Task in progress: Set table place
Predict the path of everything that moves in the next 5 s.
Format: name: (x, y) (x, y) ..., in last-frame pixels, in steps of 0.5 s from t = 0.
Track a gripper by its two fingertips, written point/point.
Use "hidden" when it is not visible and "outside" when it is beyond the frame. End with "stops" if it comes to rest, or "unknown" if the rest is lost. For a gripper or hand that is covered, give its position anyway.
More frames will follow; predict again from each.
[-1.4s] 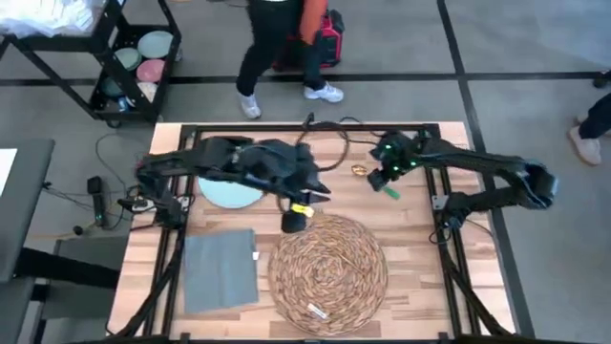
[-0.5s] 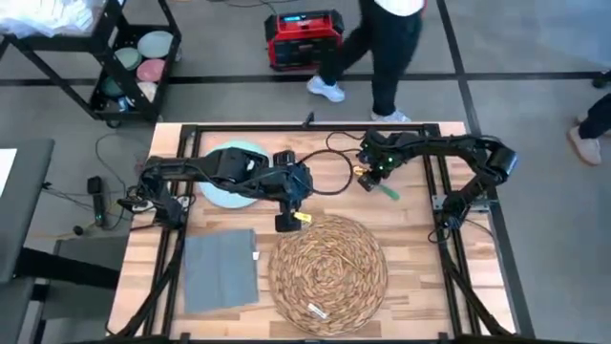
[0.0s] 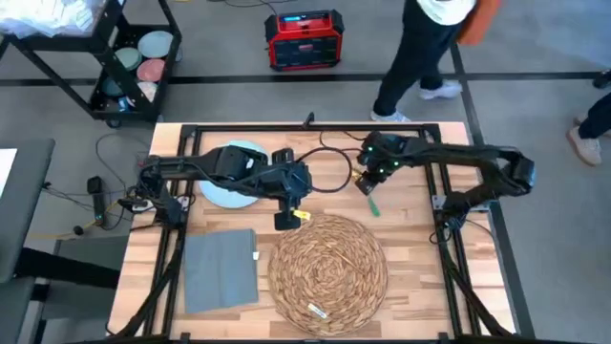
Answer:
gold spoon with green handle: (366, 192) (365, 192) (364, 193) (363, 192) (360, 190) (351, 191) (341, 209) (341, 209) (341, 210) (345, 207) (355, 215)
right gripper: (363, 185)/(368, 181) (362, 185)/(368, 179) (361, 185)/(368, 178) (359, 184)/(366, 177) (356, 183)/(362, 178) (347, 186)/(351, 183) (339, 207)/(343, 203) (339, 210)/(343, 206) (337, 210)/(341, 206) (342, 207)/(345, 203) (352, 214)/(355, 211)

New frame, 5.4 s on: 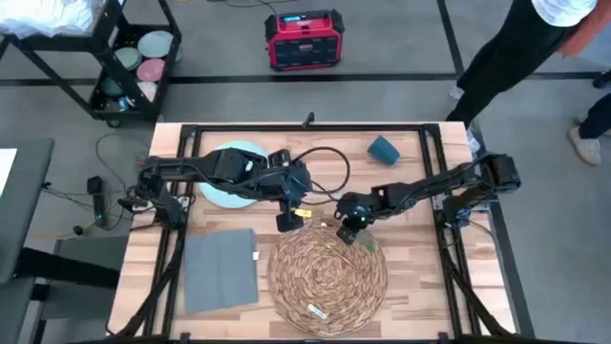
gold spoon with green handle: (347, 236) (348, 237) (349, 237) (350, 238) (350, 239) (355, 239) (361, 236) (364, 235) stops
round woven placemat: (327, 275) (327, 275) (327, 275) (327, 275) (327, 275) (319, 260) (322, 242) (325, 240) stops
thin gold utensil: (339, 255) (338, 254) (336, 253) (335, 252) (334, 251) (339, 248) (342, 242) stops
left gripper: (305, 197)/(305, 190) (304, 220)/(307, 211) (302, 244)/(309, 232) (300, 268)/(311, 253) (294, 277)/(299, 272) (293, 255)/(297, 250) (299, 228)/(302, 223) (299, 222)/(303, 214) (291, 222)/(295, 211) (268, 229)/(274, 217) (253, 246)/(261, 232)
right gripper: (345, 235)/(347, 231) (346, 236)/(350, 231) (348, 237)/(353, 231) (349, 238)/(355, 231) (352, 236)/(359, 228) (356, 236)/(362, 229) (362, 236)/(368, 229) (365, 232)/(370, 224) (370, 227)/(373, 218) (375, 221)/(378, 211) (379, 218)/(382, 208)

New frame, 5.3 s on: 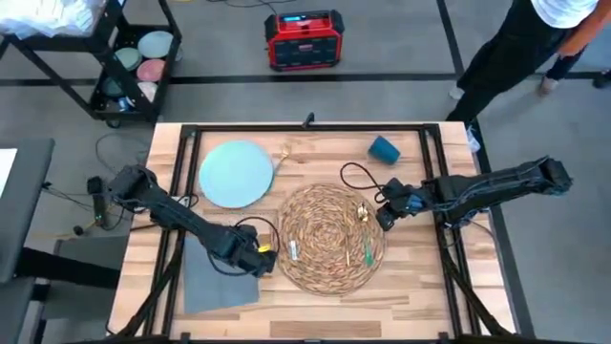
gray cloth napkin: (221, 270) (221, 270) (224, 271) (232, 271) (226, 271) (216, 272) (205, 272) stops
left gripper: (251, 265)/(260, 249) (253, 266)/(257, 260) (256, 267)/(259, 263) (258, 264)/(260, 260) (240, 266)/(244, 262) (219, 269)/(222, 265) (197, 273)/(201, 269) (206, 277)/(212, 269) (219, 279)/(228, 267) (216, 275)/(225, 262) (214, 271)/(221, 261)

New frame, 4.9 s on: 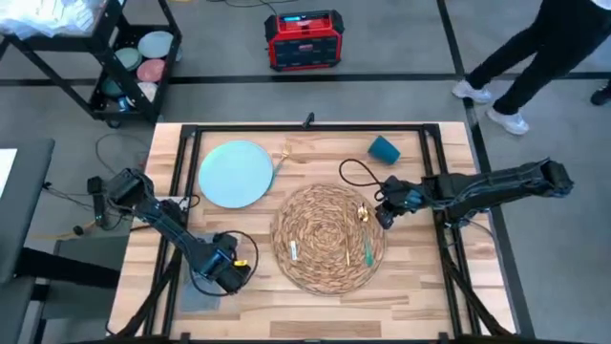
gray cloth napkin: (201, 272) (201, 272) (201, 272) (201, 272) (217, 265) (232, 258) (247, 251) stops
left gripper: (214, 272)/(221, 261) (211, 269)/(217, 261) (204, 269)/(209, 264) (205, 255)/(212, 247) (219, 256)/(225, 248) (233, 256)/(238, 250) (247, 257)/(251, 252) (245, 261)/(255, 250) (262, 187)/(271, 174) (270, 159)/(284, 156) (275, 159)/(285, 159)
right gripper: (379, 217)/(382, 207) (379, 217)/(382, 207) (379, 217)/(382, 207) (379, 217)/(382, 207) (379, 217)/(382, 207) (379, 217)/(382, 207) (379, 217)/(382, 207) (379, 217)/(382, 207) (376, 208)/(379, 199) (378, 197)/(381, 187) (378, 195)/(381, 185)

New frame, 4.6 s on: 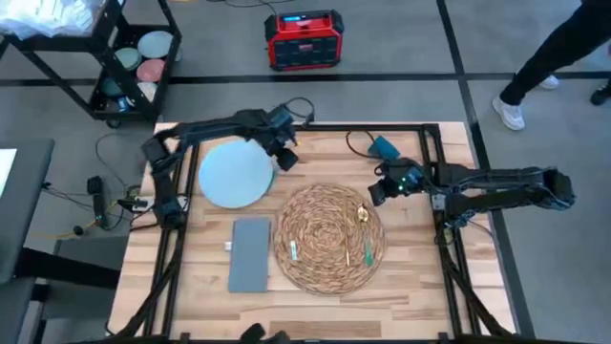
gold fork with green handle: (277, 168) (277, 168) (279, 164) (281, 161) (263, 213) (259, 229) (255, 245) (253, 254) stops
left gripper: (272, 157)/(287, 156) (275, 160)/(285, 160) (279, 159)/(284, 160) (281, 157)/(285, 157) (262, 206)/(266, 205) (257, 222)/(263, 221) (252, 239)/(260, 237) (253, 229)/(263, 225) (259, 195)/(270, 188) (258, 186)/(270, 178) (254, 184)/(266, 178)
right gripper: (378, 195)/(381, 185) (379, 195)/(381, 185) (379, 195)/(382, 186) (382, 196)/(384, 187) (388, 197)/(390, 187) (388, 197)/(390, 187) (388, 197)/(390, 187) (388, 196)/(390, 187) (388, 194)/(391, 184) stops

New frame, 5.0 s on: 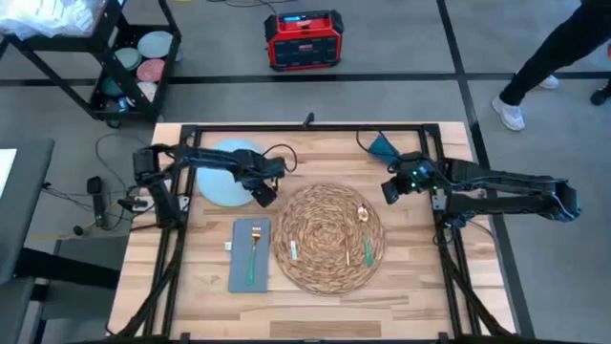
light blue plate: (232, 172) (231, 171) (231, 170) (235, 167) (239, 163) (264, 168) (302, 205) (311, 234) (314, 235) stops
left gripper: (254, 184)/(266, 178) (257, 183)/(265, 178) (259, 182)/(265, 179) (260, 182)/(265, 179) (260, 182)/(265, 179) (280, 189)/(284, 186) (300, 231)/(305, 228) (312, 269)/(316, 266) (312, 269)/(316, 265) (311, 270)/(317, 265) (314, 265)/(322, 256)

